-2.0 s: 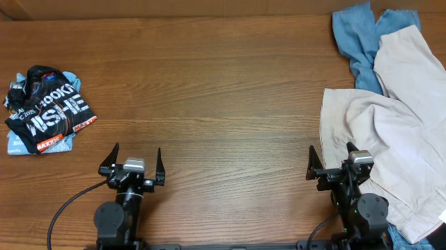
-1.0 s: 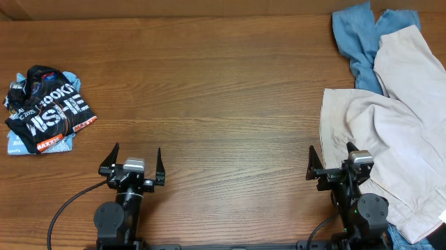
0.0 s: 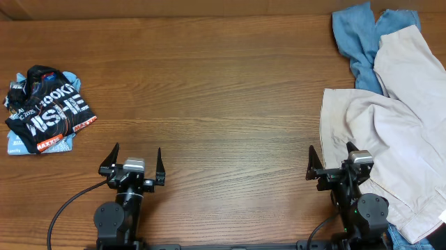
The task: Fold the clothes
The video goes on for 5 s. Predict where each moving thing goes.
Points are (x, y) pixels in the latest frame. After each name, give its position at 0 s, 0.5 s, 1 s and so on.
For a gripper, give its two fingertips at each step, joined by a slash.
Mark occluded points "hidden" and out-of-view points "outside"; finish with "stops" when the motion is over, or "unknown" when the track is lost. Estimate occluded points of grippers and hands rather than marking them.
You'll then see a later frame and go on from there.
beige shorts: (397, 132) (397, 132) (397, 132) (397, 132) (398, 131) (399, 129) (378, 122) (356, 114) (344, 114) (334, 115) (334, 115)
robot's left gripper: (119, 144)/(158, 149) (118, 146)/(157, 148) (118, 134)/(156, 136) (128, 133)/(164, 134) (129, 133)/(165, 134) (129, 133)/(165, 134) (129, 132)/(165, 134) (129, 133)/(165, 134) (134, 132)/(169, 134) (197, 129)/(227, 137) (270, 156)/(296, 154)
robot's right gripper: (311, 147)/(347, 143) (318, 145)/(355, 146) (321, 120)/(360, 122) (308, 133)/(342, 139) (312, 144)/(337, 152) (340, 150)/(341, 151) (335, 112)/(335, 112) (250, 61)/(251, 61) (247, 58)/(284, 52) (338, 64)/(383, 71) (358, 63)/(401, 79)

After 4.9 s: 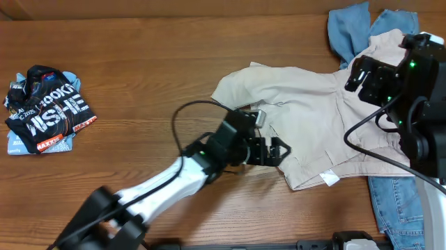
beige shorts: (334, 115) (334, 115) (334, 115) (333, 114) (320, 109) (259, 101) (247, 99) stops
robot's left gripper: (264, 149)/(291, 150) (274, 178)/(299, 168) (283, 184)/(301, 176) (293, 178)/(293, 178) (244, 142)/(244, 142) (123, 105)/(137, 85) (161, 127)/(185, 112) (159, 122)/(174, 114) (152, 117)/(169, 109) (143, 113)/(162, 105) (142, 106)/(156, 101)

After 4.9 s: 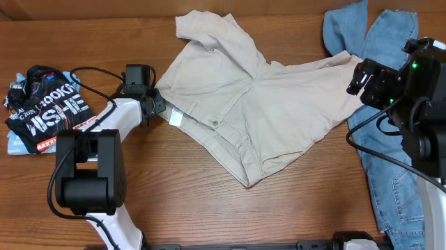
beige shorts: (247, 98) (247, 97) (182, 101) (179, 102) (176, 103) (176, 103) (176, 103) (176, 103) (176, 103) (177, 104) (180, 107)
robot's left gripper: (142, 108)/(156, 102) (150, 100)/(150, 100) (72, 59)/(85, 52) (108, 125)/(139, 108) (125, 167)/(158, 156) (118, 158)/(151, 145) (120, 164)/(151, 149) (127, 163)/(155, 148) (145, 165)/(154, 160) (150, 167)/(150, 166) (147, 169)/(148, 169)
robot's right gripper: (357, 68)/(399, 84) (357, 68)/(399, 84) (357, 69)/(399, 84) (348, 73)/(389, 88) (343, 85)/(383, 99) (335, 94)/(374, 106) (314, 102)/(349, 111) (305, 108)/(337, 116) (285, 133)/(311, 141) (276, 137)/(299, 145) (287, 148)/(288, 148)

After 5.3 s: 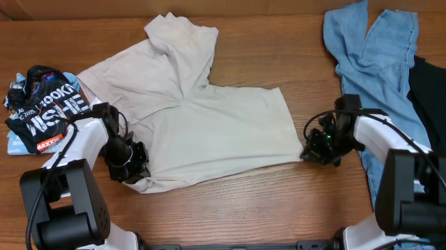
beige shorts: (183, 110) (188, 117) (181, 123) (171, 131) (171, 133) (171, 133) (171, 133) (171, 133) (174, 132) (195, 126) (216, 120)
robot's left gripper: (146, 176)/(147, 176) (142, 184)/(143, 184) (115, 183)/(116, 182) (84, 180)/(107, 164) (99, 154)/(122, 139) (123, 132)/(148, 121) (123, 133)/(148, 122) (124, 140)/(149, 128) stops
robot's right gripper: (303, 158)/(303, 158) (312, 169)/(312, 169) (319, 167)/(319, 167) (299, 148)/(305, 151) (283, 104)/(297, 106) (245, 81)/(268, 83) (218, 78)/(238, 80) (210, 70)/(227, 74) (209, 74)/(226, 79) (226, 81)/(226, 81) (291, 77)/(296, 80)

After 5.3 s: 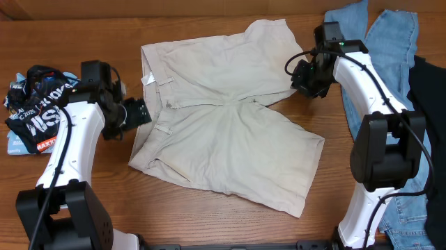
beige shorts: (230, 116) (230, 116) (221, 115) (206, 115) (204, 115) (205, 115) (206, 116) (208, 118) (209, 120) stops
robot's left gripper: (123, 129)/(149, 117) (153, 83)/(172, 78) (167, 103)/(184, 99) (140, 108)/(156, 101) (141, 108)/(158, 101) (141, 108)/(158, 102) (142, 109)/(159, 103) (142, 112)/(164, 106) (115, 121)/(148, 109) (109, 159)/(144, 144) (120, 185)/(149, 166)
robot's right gripper: (292, 86)/(300, 90) (303, 74)/(311, 76) (307, 78)/(315, 80) (302, 59)/(318, 64) (282, 75)/(295, 80) (287, 86)/(287, 86) (301, 95)/(301, 95) (305, 96)/(309, 98) (338, 75)/(352, 81) (327, 119)/(351, 127) (276, 184)/(309, 193)

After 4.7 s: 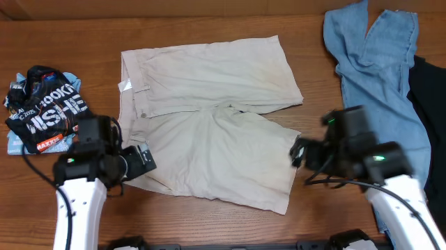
beige shorts: (210, 121) (210, 121) (210, 121) (209, 123) (206, 128) stops
robot's left gripper: (117, 176)/(150, 160) (122, 184)/(150, 165) (112, 184)/(142, 166) (126, 174)/(133, 170) (121, 189)/(140, 178) (117, 194)/(143, 178) (117, 193)/(145, 177) (106, 197)/(135, 174) (113, 194)/(127, 180) (121, 186)/(121, 186) (122, 188)/(122, 188)
robot's right gripper: (291, 153)/(325, 160) (275, 198)/(307, 209) (272, 198)/(303, 209) (272, 198)/(303, 209) (272, 200)/(304, 210) (271, 186)/(301, 195) (271, 199)/(302, 210) (271, 199)/(301, 210) (271, 201)/(301, 211) (275, 210)/(306, 222) (267, 217)/(295, 228)

